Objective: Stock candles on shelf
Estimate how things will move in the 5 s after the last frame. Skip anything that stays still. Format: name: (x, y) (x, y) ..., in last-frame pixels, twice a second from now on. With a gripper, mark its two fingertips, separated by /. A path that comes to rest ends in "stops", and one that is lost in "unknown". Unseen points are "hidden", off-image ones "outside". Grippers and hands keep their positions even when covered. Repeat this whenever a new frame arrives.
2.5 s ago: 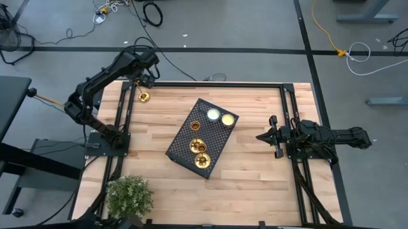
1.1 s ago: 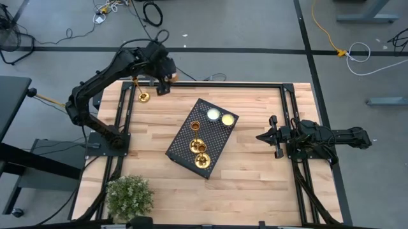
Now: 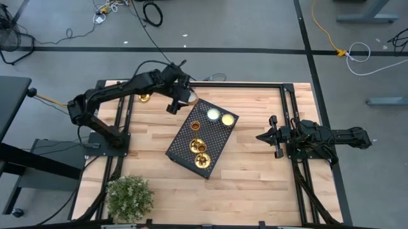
white candle in copper jar: (191, 97) (198, 108) (200, 109) stops
robot's left gripper: (194, 92)/(189, 105) (201, 102)/(194, 114) (204, 103)/(197, 114) (204, 102)/(197, 114) (203, 101)/(197, 113) (204, 101)/(197, 115) (202, 99)/(196, 113) (192, 94)/(188, 109) (189, 91)/(186, 107) (181, 89)/(181, 104) (177, 92)/(179, 107)

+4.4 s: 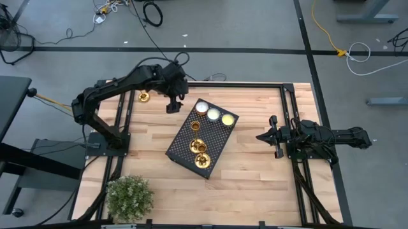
robot's left gripper: (182, 89)/(182, 105) (178, 90)/(180, 105) (162, 84)/(168, 97) (134, 76)/(146, 87) (127, 75)/(142, 81) (127, 75)/(143, 77) (126, 77)/(142, 78) (129, 82)/(144, 80) (131, 82)/(144, 80) (133, 82)/(142, 80) (135, 82)/(141, 81)

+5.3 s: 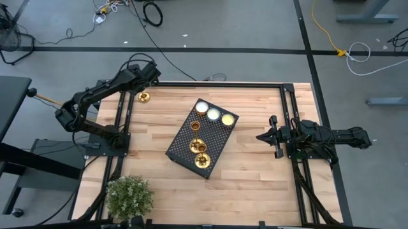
gold candlestick holder: (141, 91) (142, 91) (142, 91) (142, 91) (142, 91) (142, 91) (142, 91) (143, 91) (146, 90) (150, 87) (156, 84)
robot's left gripper: (136, 82)/(141, 81) (138, 82)/(140, 82) (139, 83)/(143, 83) (137, 85)/(148, 83) (132, 81)/(144, 79) (133, 80)/(143, 78) (134, 79)/(141, 78) (135, 79)/(141, 78) (138, 80)/(145, 78) (142, 75)/(149, 74) (150, 71)/(158, 72)

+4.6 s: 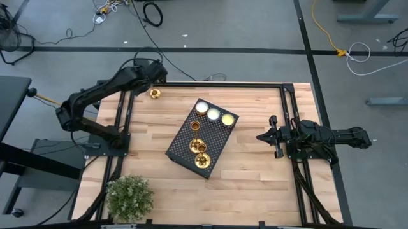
gold candlestick holder: (150, 87) (157, 84) (156, 81) (163, 97) (168, 114) (171, 130) (175, 137) (177, 142) (182, 143) stops
robot's left gripper: (143, 74)/(151, 74) (152, 70)/(160, 73) (153, 68)/(160, 72) (153, 76)/(159, 81) (162, 97)/(166, 104) (166, 111)/(168, 119) (172, 119)/(172, 128) (175, 126)/(174, 135) (180, 128)/(179, 137) (180, 129)/(180, 138) (180, 132)/(178, 140)

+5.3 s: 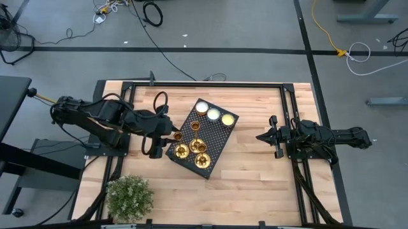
robot's left gripper: (179, 132)/(178, 140) (180, 131)/(178, 139) (179, 131)/(178, 139) (180, 131)/(179, 140) (180, 131)/(179, 140) (180, 130)/(179, 142) (180, 127)/(178, 144) (171, 124)/(169, 141) (164, 127)/(163, 141) (162, 132)/(161, 140) (160, 126)/(160, 130)

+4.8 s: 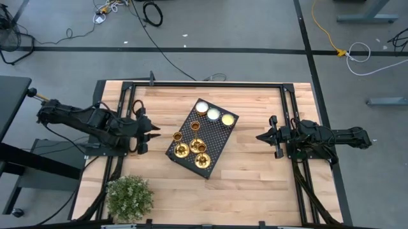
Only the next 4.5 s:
robot's left gripper: (160, 129)/(161, 134) (161, 125)/(161, 126) (164, 126)/(164, 126) (162, 128)/(162, 128) (161, 131)/(161, 131) (158, 131)/(158, 131) (158, 130)/(158, 130) (160, 130)/(160, 130) (161, 134)/(161, 134) (161, 133)/(160, 134)

